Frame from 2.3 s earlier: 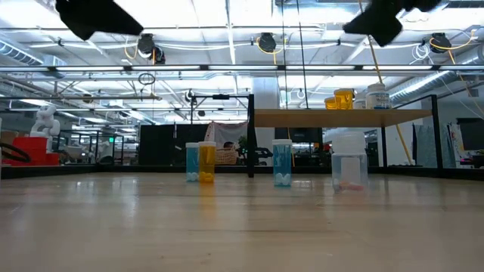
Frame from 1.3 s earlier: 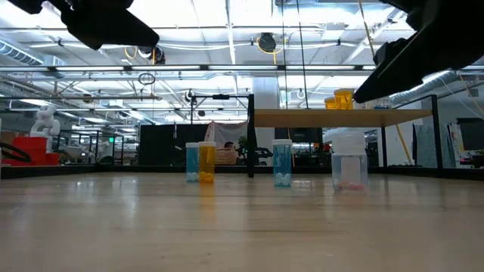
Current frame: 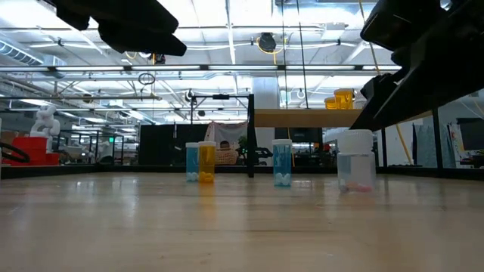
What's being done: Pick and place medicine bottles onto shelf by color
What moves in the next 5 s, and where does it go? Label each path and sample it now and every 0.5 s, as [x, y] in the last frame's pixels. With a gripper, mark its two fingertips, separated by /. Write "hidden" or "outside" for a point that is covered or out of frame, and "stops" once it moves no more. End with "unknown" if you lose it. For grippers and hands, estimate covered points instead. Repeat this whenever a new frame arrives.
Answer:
clear bottle with white cap and pink pills: [356, 162] [356, 162] [356, 162] [356, 162] [356, 116] [341, 77] [325, 39] [302, 8] [288, 20] [284, 22] [285, 14]
robot's left gripper: [188, 51]/[179, 30] [196, 58]/[193, 43] [197, 59]/[194, 44] [197, 59]/[194, 44] [197, 59]/[194, 44] [206, 64]/[208, 51] [213, 68]/[217, 59] [217, 61]/[221, 50] [224, 38]/[228, 21] [231, 14]/[235, 1] [239, 1]/outside
robot's right gripper: [371, 125]/[349, 137] [362, 137]/[345, 144] [358, 145]/[346, 148] [357, 144]/[347, 148] [358, 92]/[347, 104] [351, 32]/[341, 46] [330, 22]/[324, 32] outside/[305, 1] [289, 7]/[288, 16] [286, 11]/[285, 19] [283, 5]/[283, 13]

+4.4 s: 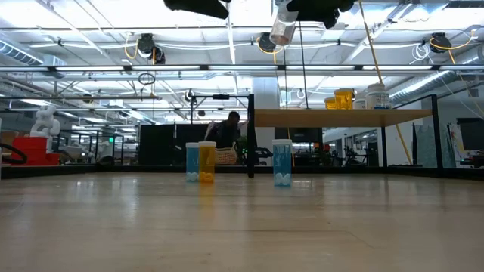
clear bottle with white cap and pink pills: [284, 23] [285, 16] [285, 8] [286, 2] [292, 1] [305, 8] [303, 21] [301, 33] [300, 47] [301, 58] [299, 57]
robot's left gripper: [229, 18]/[233, 3] [238, 1]/outside [239, 1]/outside outside outside outside outside outside [249, 9]/outside [249, 19]/[259, 11] [245, 32]/[257, 30]
robot's right gripper: [287, 10]/[286, 18] [284, 12]/[284, 20] [283, 5]/[284, 13] outside outside outside/[308, 4] [308, 18]/[313, 22] [304, 24]/[309, 29] [297, 42]/[303, 46] [299, 52]/[306, 54] [296, 49]/[303, 51]

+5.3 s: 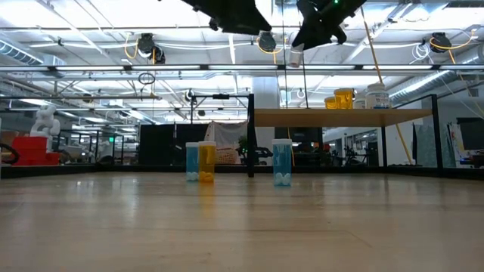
clear bottle with white cap and pink pills: [296, 55] [291, 51] [287, 47] [283, 43] [280, 39] [277, 36] [277, 36] [277, 36] [278, 32] [278, 19] [273, 13]
robot's left gripper: [259, 32]/[270, 29] [265, 41]/[280, 40] [273, 43]/[290, 41] [272, 40]/[289, 39] [271, 43]/[287, 42] [271, 45]/[284, 45] [274, 43]/[285, 42] [275, 45]/[283, 44] [280, 46]/[286, 43] [283, 33]/[282, 28] [279, 22]/[273, 17]
robot's right gripper: [293, 46]/[300, 49] [290, 43]/[296, 47] [284, 35]/[290, 40] [283, 33]/[288, 39] [279, 27]/[285, 34] [277, 23]/[283, 30] [277, 22]/[283, 29] [277, 23]/[283, 29] [276, 21]/[284, 32] outside/[282, 9] outside/[271, 3]

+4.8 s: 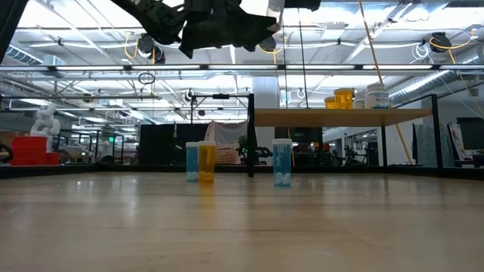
robot's right gripper: outside/[274, 6] outside/[270, 2] outside/[271, 5] [272, 2]/[274, 9] [272, 0]/[275, 11] outside/[273, 7] outside/[283, 6] outside/[280, 3] outside/[271, 9] outside/[272, 7] outside/[278, 7]

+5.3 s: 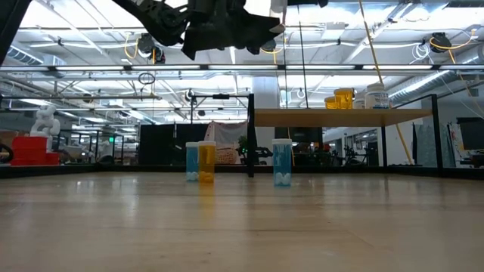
clear bottle with white cap and pink pills: [278, 15] [280, 19] [280, 19] [281, 20] [286, 25] [297, 41] [298, 66] [296, 87] [301, 100] [305, 103] [308, 102]
robot's left gripper: [284, 29]/[280, 22] [286, 32]/[282, 26] [286, 32]/[282, 26] [286, 35]/[283, 28] [283, 50]/[281, 36] [272, 54]/[271, 39] [261, 56]/[267, 46] [253, 62]/[261, 55] stops
robot's right gripper: outside/[279, 4] [275, 2]/[279, 11] [276, 5]/[279, 11] [276, 5]/[279, 11] [282, 1]/[285, 7] [295, 30]/[300, 32] [292, 58]/[300, 59] [290, 84]/[298, 84] [297, 99]/[305, 100] [300, 103]/[308, 104] [302, 99]/[311, 100]

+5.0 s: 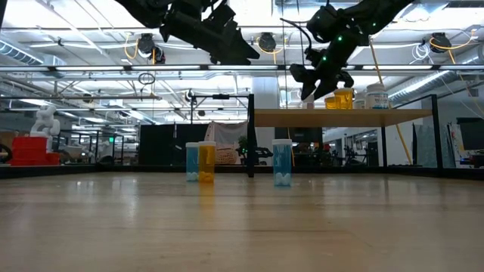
robot's left gripper: [250, 64]/[259, 57] [250, 64]/[259, 57] [250, 64]/[259, 57] [250, 64]/[259, 57] [250, 64]/[259, 57] [250, 64]/[259, 57] [250, 64]/[259, 57] [250, 64]/[259, 57] [250, 64]/[259, 57] [237, 55]/[242, 45] [208, 50]/[206, 34]
robot's right gripper: [302, 99]/[311, 100] [305, 103]/[314, 104] [302, 101]/[311, 102] [300, 101]/[310, 102] [298, 95]/[312, 98] [310, 70]/[323, 74] [345, 95]/[353, 95] [350, 101]/[355, 100] [347, 102]/[350, 102] [365, 86]/[368, 88] [345, 38]/[345, 42]

